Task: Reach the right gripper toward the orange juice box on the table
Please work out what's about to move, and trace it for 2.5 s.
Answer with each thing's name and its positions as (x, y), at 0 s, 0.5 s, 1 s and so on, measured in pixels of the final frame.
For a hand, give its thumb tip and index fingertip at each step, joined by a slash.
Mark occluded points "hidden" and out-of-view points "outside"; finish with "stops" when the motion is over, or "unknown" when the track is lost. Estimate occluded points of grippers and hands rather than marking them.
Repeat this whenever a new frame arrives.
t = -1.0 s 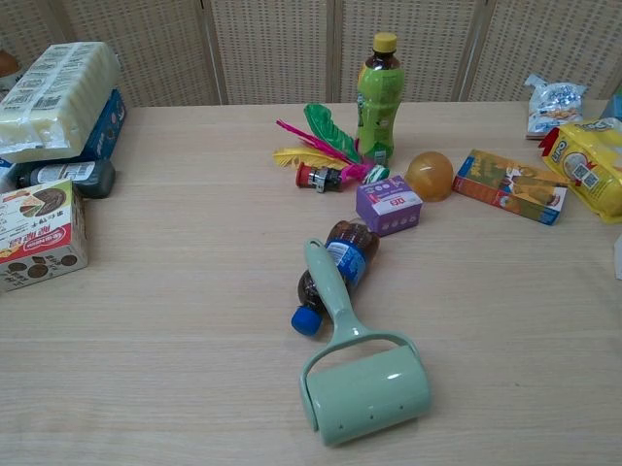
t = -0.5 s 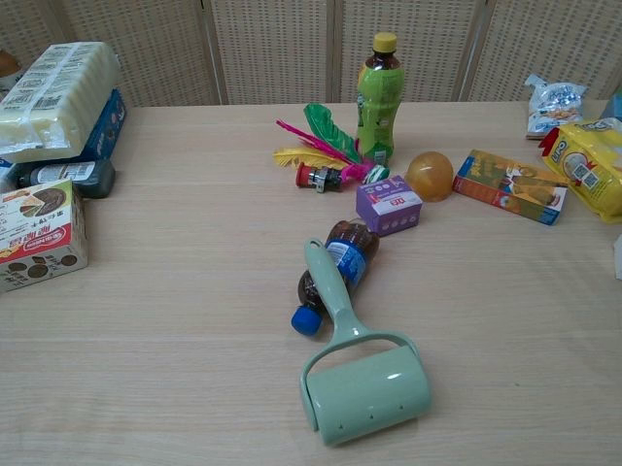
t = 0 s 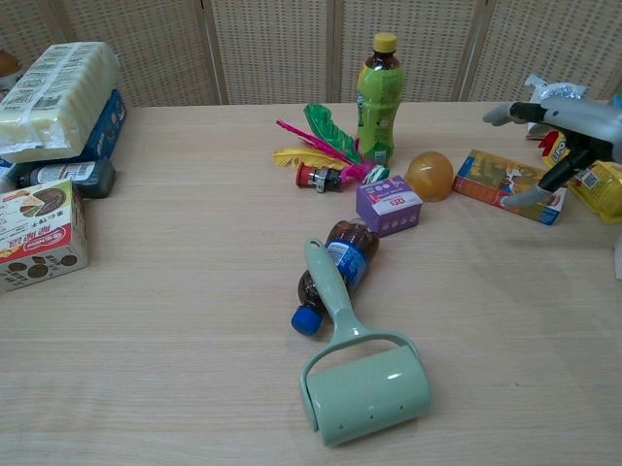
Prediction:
orange juice box: (510, 186) (510, 186) (510, 186) (512, 192) (515, 176) (508, 122)
right robot hand: (503, 202)/(485, 119) (481, 206)/(469, 136) (485, 204)/(478, 138) (491, 210)/(486, 145) (495, 193)/(491, 130) (485, 141)/(480, 70)

